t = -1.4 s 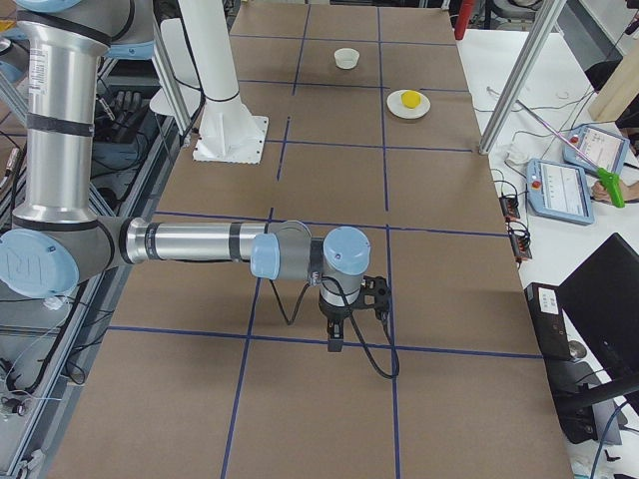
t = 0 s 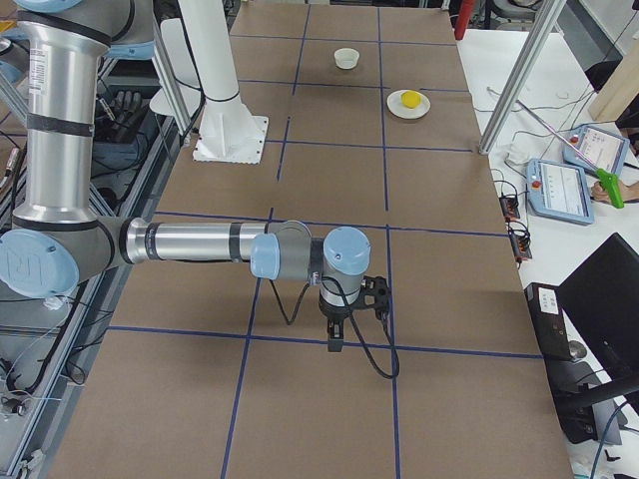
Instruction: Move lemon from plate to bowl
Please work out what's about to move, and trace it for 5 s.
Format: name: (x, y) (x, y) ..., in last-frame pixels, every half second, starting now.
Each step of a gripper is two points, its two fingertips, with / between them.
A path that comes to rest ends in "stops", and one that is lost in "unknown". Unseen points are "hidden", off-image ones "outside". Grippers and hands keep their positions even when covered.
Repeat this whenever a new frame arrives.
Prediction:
right gripper: outside outside outside (407, 66)/(407, 57) (411, 85)/(410, 75) (412, 93)/(411, 83) (412, 99)/(411, 89) (412, 104)/(411, 94) stops

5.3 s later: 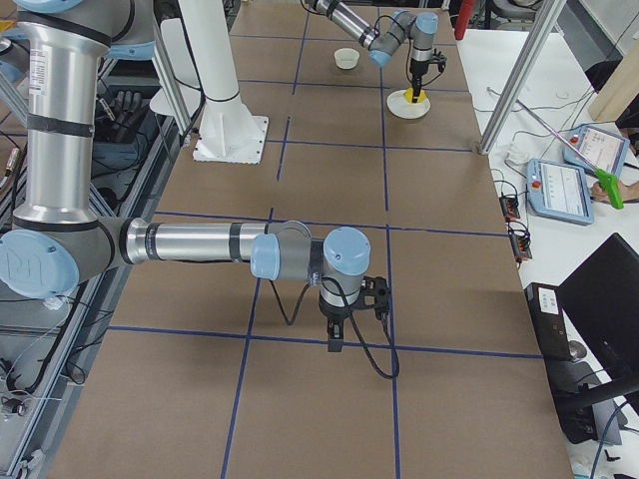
yellow lemon: (414, 96) (406, 79) (392, 65) (373, 53) (355, 42) (352, 47) (348, 52) stops
right gripper: (414, 103)/(414, 95) (406, 86)/(406, 78) (392, 72)/(392, 65) (373, 60)/(373, 53) (355, 49)/(355, 42) (352, 52)/(352, 45) (348, 56)/(348, 49) (346, 57)/(346, 50) (346, 56)/(346, 48) outside outside

